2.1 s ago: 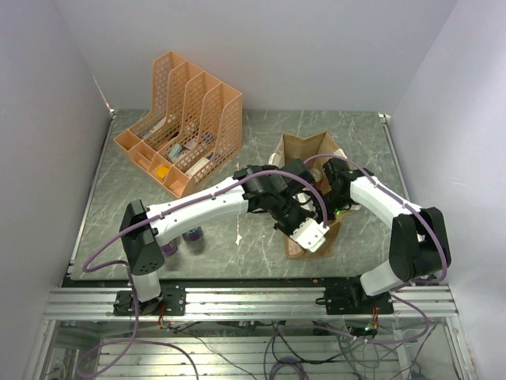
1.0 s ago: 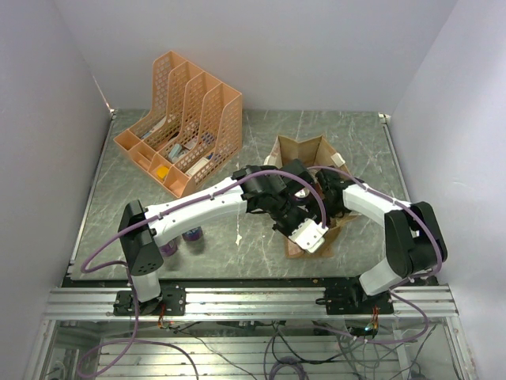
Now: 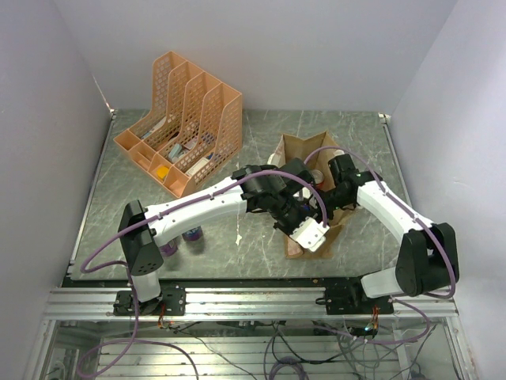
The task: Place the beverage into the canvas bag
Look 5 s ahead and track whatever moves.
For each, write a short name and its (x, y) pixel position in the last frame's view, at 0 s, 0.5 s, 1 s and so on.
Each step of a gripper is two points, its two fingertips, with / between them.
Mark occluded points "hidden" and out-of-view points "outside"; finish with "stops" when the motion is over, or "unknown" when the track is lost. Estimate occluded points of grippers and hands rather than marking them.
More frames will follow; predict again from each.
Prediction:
purple Fanta can: (307, 209) (308, 193) (315, 168) (309, 139) (285, 126) (275, 126) (276, 122) (277, 121) (277, 121) (277, 121) (272, 120)
left gripper: (289, 233)/(294, 228) (288, 232)/(294, 227) (286, 223)/(295, 215) (278, 190)/(290, 176) (266, 119)/(272, 110) (270, 126)/(278, 114) (271, 126)/(279, 115) (273, 125)/(281, 115) (275, 125)/(283, 115) (275, 124)/(283, 116) (268, 120)/(276, 110)
right gripper: (307, 218)/(308, 202) (307, 203)/(309, 185) (311, 178)/(316, 161) (305, 152)/(316, 136) (276, 143)/(295, 124) (265, 142)/(286, 121) (265, 139)/(286, 119) (265, 139)/(287, 119) (265, 139)/(287, 119) (264, 139)/(286, 119) (269, 147)/(290, 123)

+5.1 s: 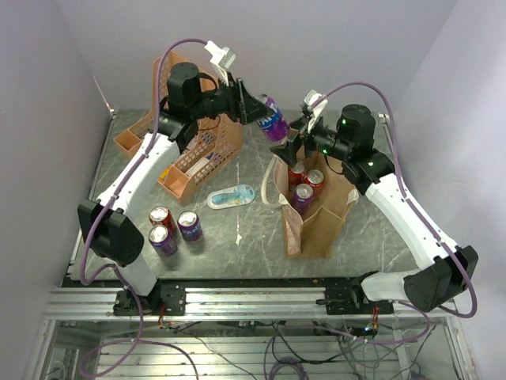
purple Fanta can: (271, 120) (249, 106) (241, 106) (241, 110) (237, 112) (228, 112) (218, 111) (216, 111) (232, 108) (274, 144) (295, 198)
brown canvas bag: (315, 193) (315, 193) (315, 193) (313, 193) (310, 194) (303, 196) (292, 200) stops
second purple Fanta can: (302, 199) (302, 199) (302, 199) (302, 199) (300, 200) (294, 202) (284, 206) stops
red soda can: (313, 183) (313, 183) (313, 183) (313, 183) (313, 184) hidden (296, 193) (296, 193) (296, 193) (296, 193) hidden
red soda can: (296, 173) (296, 173) hidden hidden hidden hidden hidden hidden (278, 180) (278, 180) hidden
left gripper: (266, 119)/(274, 108) (244, 107)/(253, 96) (237, 108)/(245, 97) (236, 111)/(245, 100) (232, 113)/(241, 102) (224, 114)/(232, 103) (214, 113)/(223, 102) (212, 113)/(221, 102) (229, 111)/(238, 100) (270, 149)/(279, 136) (291, 203)/(301, 188)
right gripper: (271, 150)/(291, 124) (271, 175)/(281, 154) (269, 188)/(274, 167) (268, 188)/(272, 176) (263, 189)/(267, 184) (251, 193)/(255, 188) (236, 195)/(240, 191) (231, 195)/(237, 174) (270, 176)/(278, 156) (319, 172)/(312, 152) (330, 181)/(323, 162)

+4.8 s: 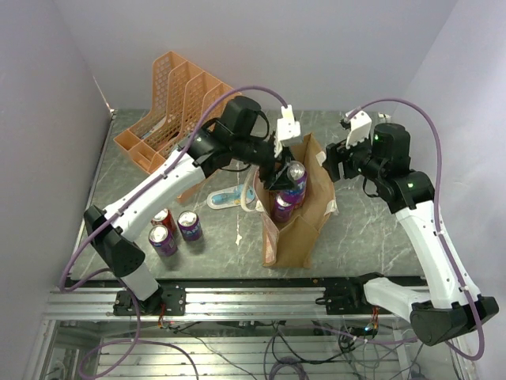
purple Fanta can: (294, 182) (298, 231) (300, 235) (301, 214) (302, 196) (302, 195) (304, 184) (302, 192) (302, 200) (307, 202) (307, 202)
left gripper: (289, 188)/(299, 173) (296, 235)/(305, 219) (297, 241)/(305, 226) (298, 220)/(306, 205) (298, 202)/(306, 187) (299, 201)/(306, 186) (300, 191)/(309, 175) (299, 201)/(307, 184) (299, 208)/(307, 191) (305, 209)/(314, 192) (304, 210)/(313, 193)
right gripper: (330, 179)/(323, 161) (330, 184)/(323, 165) (325, 188)/(318, 175) (326, 187)/(318, 173) (327, 185)/(319, 169) (327, 177)/(319, 162) (327, 172)/(319, 158) (327, 173)/(319, 159) (327, 173)/(319, 159) stops

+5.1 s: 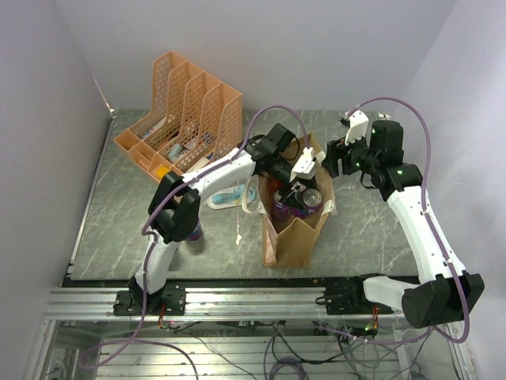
purple Fanta can: (307, 203) (302, 204) (298, 207) (299, 214) (302, 210) (309, 193) (303, 157) (244, 107) (219, 124) (220, 140) (222, 146)
second purple Fanta can: (281, 207) (277, 204) (273, 202) (270, 201) (273, 201) (275, 200) (275, 200) (275, 200) (276, 201) (277, 203) (280, 206)
left gripper: (304, 211)/(312, 194) (297, 212)/(307, 196) (292, 214)/(303, 199) (291, 220)/(303, 206) (296, 217)/(306, 201) (306, 200)/(314, 183) (301, 163)/(306, 143) (246, 114)/(241, 89) (222, 131)/(220, 110) (221, 147)/(224, 129) (222, 153)/(226, 135)
right gripper: (330, 177)/(323, 161) (330, 177)/(321, 162) (329, 177)/(320, 162) (329, 177)/(320, 163) (329, 179)/(320, 165) (330, 177)/(321, 162) (332, 164)/(321, 147) (314, 168)/(299, 154) (288, 193)/(274, 180) (283, 201)/(268, 189) (286, 207)/(272, 195)

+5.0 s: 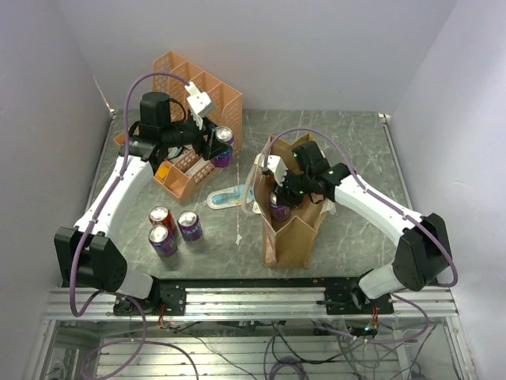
purple Fanta can: (222, 146) (227, 156) (229, 175) (234, 209) (237, 223) (237, 224) (233, 225) stops
left gripper: (222, 154)/(226, 135) (227, 163)/(230, 145) (229, 183)/(232, 165) (232, 217)/(238, 200) (235, 231)/(239, 213) (235, 232)/(240, 215) (229, 231)/(239, 208) (224, 216)/(230, 189) (196, 194)/(202, 165) (169, 173)/(174, 141) (159, 166)/(164, 133)
right gripper: (286, 207)/(272, 196) (287, 209)/(274, 196) (290, 207)/(276, 192) (295, 192)/(277, 174) (296, 187)/(279, 168) (295, 183)/(278, 164) (290, 182)/(273, 162) (282, 184)/(265, 165) (261, 205)/(253, 186) (241, 225)/(241, 206) (233, 232)/(235, 214)

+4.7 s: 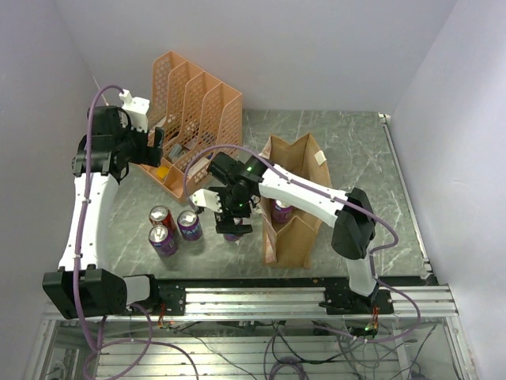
purple Fanta can: (232, 226) (232, 226) (226, 211) (243, 175) (288, 176) hidden hidden (300, 190) (301, 192) (300, 195) (299, 203)
left gripper: (159, 165)/(164, 133) (160, 166)/(164, 134) (168, 165)/(171, 135) (190, 165)/(198, 143) (235, 194)/(246, 180) (272, 227)/(282, 216) (285, 237)/(296, 228) (288, 240)/(299, 234) (285, 245)/(291, 240) (283, 248)/(287, 243) (282, 249)/(287, 244)
right gripper: (234, 232)/(236, 213) (232, 232)/(235, 215) (226, 218)/(229, 202) (247, 185)/(250, 167) (293, 185)/(290, 166) (305, 194)/(298, 176) (308, 196)/(300, 178) (308, 196)/(299, 180) (308, 198)/(299, 181) (307, 200)/(298, 183) (305, 209)/(296, 192)

